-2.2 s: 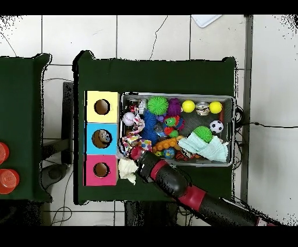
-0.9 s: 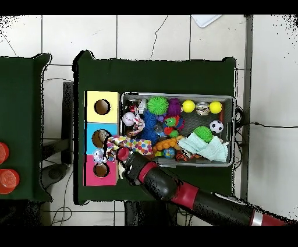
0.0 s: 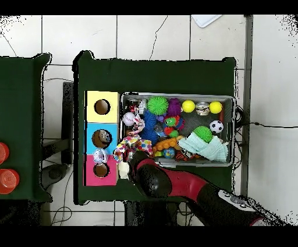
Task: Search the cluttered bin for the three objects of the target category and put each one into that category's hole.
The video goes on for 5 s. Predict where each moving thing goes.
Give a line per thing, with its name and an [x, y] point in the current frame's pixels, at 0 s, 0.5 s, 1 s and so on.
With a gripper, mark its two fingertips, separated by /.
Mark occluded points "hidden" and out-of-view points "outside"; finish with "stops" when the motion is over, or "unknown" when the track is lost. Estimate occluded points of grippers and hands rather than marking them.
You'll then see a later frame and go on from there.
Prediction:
crumpled polka-dot paper: [127, 147] [136, 137] [149, 125] [164, 123] [183, 127] [189, 133] [186, 130] [187, 127] stops
gripper: [130, 146]/[130, 146] [141, 136]/[141, 136] [154, 123]/[154, 123] [166, 120]/[166, 120] [190, 127]/[190, 127] [195, 131]/[204, 131] [188, 131]/[197, 130] [173, 127]/[182, 125] [159, 121]/[169, 119] [160, 124]/[169, 122] [166, 127]/[175, 124]

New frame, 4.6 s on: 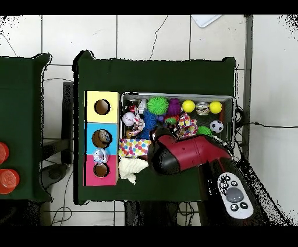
gripper: [161, 125]/[170, 123] [168, 126]/[177, 123] [168, 124]/[177, 122] [167, 124]/[176, 122] [168, 124]/[177, 122] [171, 121]/[180, 120] [165, 120]/[175, 119] [157, 120]/[166, 119] [146, 127]/[155, 125] [149, 131]/[158, 128] [160, 127]/[169, 125]

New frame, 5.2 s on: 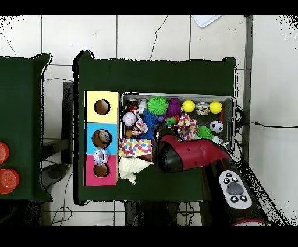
gripper: [164, 125]/[173, 124] [160, 127]/[169, 126] [157, 131]/[165, 129] [155, 130]/[163, 128] [160, 127]/[168, 124] [166, 128]/[174, 126] [170, 125]/[178, 124] [166, 126]/[175, 126] [162, 129]/[171, 128] [162, 131]/[170, 130] [155, 134]/[163, 133]

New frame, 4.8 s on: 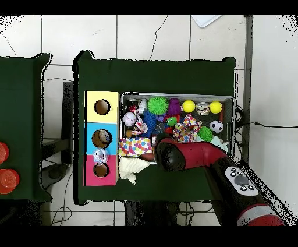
black-spotted white plush toy: [161, 130] [161, 130] [161, 130] hidden hidden hidden [180, 126] [175, 130] [154, 142] [135, 144] [122, 145]
gripper: [157, 132]/[165, 131] [155, 132]/[164, 131] [156, 131]/[164, 129] [160, 129]/[168, 126] [166, 125]/[166, 125] [171, 125]/[171, 125] [181, 127]/[181, 127] [179, 126]/[180, 126] [161, 127]/[161, 127] [139, 127]/[140, 127] [127, 129]/[128, 129]

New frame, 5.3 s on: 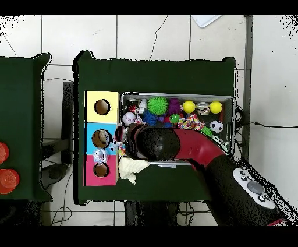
black-spotted white plush toy: [115, 146] [107, 146] [96, 144] [87, 144] [87, 148] [94, 154] [98, 151] stops
gripper: [124, 130]/[125, 130] [117, 130]/[117, 130] [106, 128]/[106, 128] [98, 129]/[99, 129] [98, 133]/[98, 133] [103, 142]/[103, 142] [107, 138]/[108, 138] [110, 137]/[110, 138] [112, 138]/[112, 138] [110, 139]/[111, 139] [110, 139]/[110, 140]

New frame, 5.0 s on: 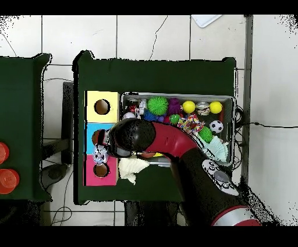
black-spotted white plush toy: [100, 152] [99, 153] [97, 153] [95, 153] [93, 151] [90, 150] [89, 150] [87, 150] [86, 148] [88, 145] [89, 144]
gripper: [110, 139]/[110, 140] [109, 141]/[109, 141] [107, 141]/[107, 141] [105, 141]/[106, 142] [101, 141]/[102, 141] [100, 139]/[100, 139] [99, 138]/[99, 138] [97, 139]/[97, 139] [97, 138]/[97, 138] [99, 133]/[100, 133] [100, 135]/[100, 135]

